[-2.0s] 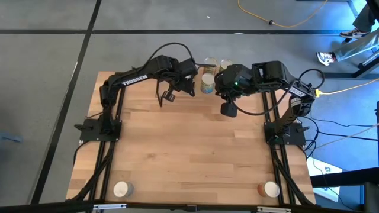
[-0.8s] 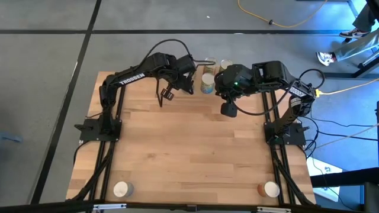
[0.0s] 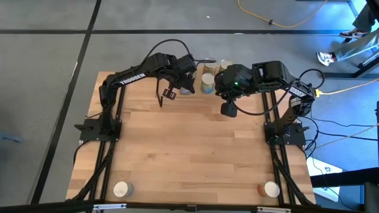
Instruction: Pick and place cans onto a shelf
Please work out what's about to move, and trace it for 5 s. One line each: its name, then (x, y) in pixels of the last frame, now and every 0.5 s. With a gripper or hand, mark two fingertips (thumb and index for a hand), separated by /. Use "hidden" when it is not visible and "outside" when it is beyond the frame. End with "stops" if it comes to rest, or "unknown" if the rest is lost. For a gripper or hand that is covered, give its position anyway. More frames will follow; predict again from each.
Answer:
robot's left gripper: (182, 82)/(182, 83) (181, 79)/(181, 80) (177, 78)/(177, 78) (179, 77)/(179, 77) (177, 76)/(177, 76) (165, 91)/(165, 91) (150, 107)/(150, 107) (135, 121)/(135, 121) stops
robot's right gripper: (216, 94)/(216, 94) (216, 95)/(216, 94) (216, 95)/(216, 94) (216, 96)/(216, 96) (216, 96)/(216, 95) (220, 99)/(220, 99) (233, 133)/(232, 133) (252, 170)/(252, 169) (264, 177)/(264, 174) (271, 179)/(270, 175) (269, 183)/(267, 179)

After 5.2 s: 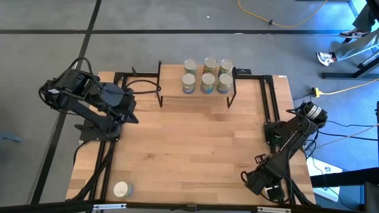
can with orange label: (268, 189) (268, 189) (268, 189) (262, 186) (248, 177) (231, 164) (213, 149) (202, 141) (199, 137) stops
robot's left gripper: (138, 123)/(138, 123) (138, 123)/(138, 123) (139, 123)/(139, 123) (140, 123)/(140, 123) (140, 123)/(140, 123) (139, 123)/(139, 123) (144, 123)/(144, 123) stops
robot's right gripper: (270, 182)/(269, 179) (273, 183)/(271, 180) (271, 185)/(270, 181) (270, 183)/(270, 183) (258, 177)/(258, 177) (236, 161)/(236, 161) (221, 140)/(221, 140) (205, 137)/(205, 137) (204, 133)/(204, 133) (203, 130)/(204, 129) (201, 127)/(201, 126)

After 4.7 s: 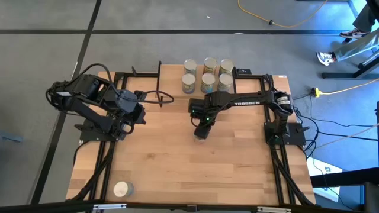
can with orange label: (200, 135) (200, 135) (200, 135) (200, 135) hidden hidden hidden hidden hidden hidden (175, 72)
robot's left gripper: (145, 124)/(145, 124) (148, 113)/(148, 113) (165, 113)/(164, 116) (191, 132)/(188, 134) (199, 140)/(196, 142) (200, 139)/(198, 141) (199, 139)/(197, 141) (199, 136)/(199, 136) (195, 132)/(195, 132) (182, 110)/(182, 110) (173, 82)/(173, 82)
robot's right gripper: (203, 131)/(204, 129) (199, 121)/(199, 120) (204, 116)/(204, 116) (225, 122)/(225, 121) (239, 116)/(239, 115) stops

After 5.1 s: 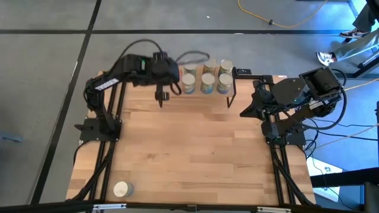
can with orange label: (175, 72) (170, 61) (172, 67) stops
hand on the left: outside outside (140, 211)/(143, 201) (141, 211)/(144, 202) (141, 211)/(145, 201) (142, 210)/(146, 199) (147, 210)/(146, 201) (146, 212)/(142, 209) outside outside outside
robot's left gripper: (171, 76)/(171, 76) (166, 61)/(166, 61) (171, 65)/(171, 65) (172, 68)/(172, 68) (171, 70)/(171, 70) (172, 69)/(172, 70) (173, 68)/(173, 70) (175, 64)/(175, 66) (170, 81)/(170, 84) (162, 123)/(161, 126) (129, 160)/(129, 162)

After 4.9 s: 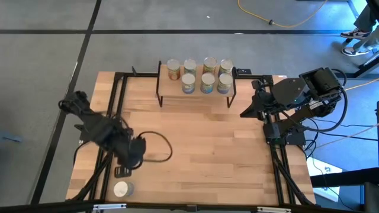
can with bright blue label: (123, 189) (123, 189) (123, 189) (123, 189) (123, 189) (125, 188) (133, 175) (153, 137) (164, 104) (166, 91) (167, 87)
robot's left gripper: (132, 158)/(132, 161) (118, 173)/(118, 176) (120, 180)/(119, 183) (123, 182)/(122, 184) (124, 181)/(123, 184) (124, 183)/(124, 183) (128, 168)/(128, 168) (143, 131)/(143, 131) (158, 95)/(158, 95) (161, 81)/(161, 81) (163, 78)/(163, 78)
robot's right gripper: (240, 117)/(240, 116) (241, 135)/(241, 134) (237, 138)/(237, 137) (237, 138)/(237, 137) (237, 138)/(237, 137) (237, 138)/(237, 137) (237, 138)/(237, 137) (233, 124)/(232, 123) (231, 116)/(231, 115) stops

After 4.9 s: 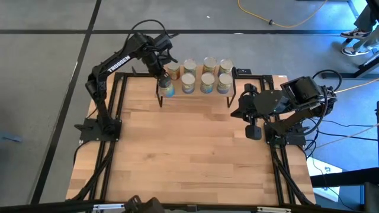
robot's left gripper: (162, 79)/(162, 79) (163, 77)/(164, 78) (164, 72)/(165, 73) (169, 78)/(169, 78) (158, 95)/(158, 95) (150, 84)/(150, 84) (155, 83)/(155, 83) (161, 85)/(161, 85) (162, 84)/(162, 84) (157, 86)/(157, 86) (127, 81)/(127, 81)
robot's right gripper: (231, 116)/(231, 115) (231, 116)/(231, 115) (231, 116)/(231, 115) (231, 116)/(231, 115) (232, 116)/(232, 115) (232, 112)/(232, 111) (233, 102)/(233, 101) (233, 102)/(233, 101) (233, 104)/(233, 103) (235, 100)/(235, 99) (239, 96)/(239, 96)

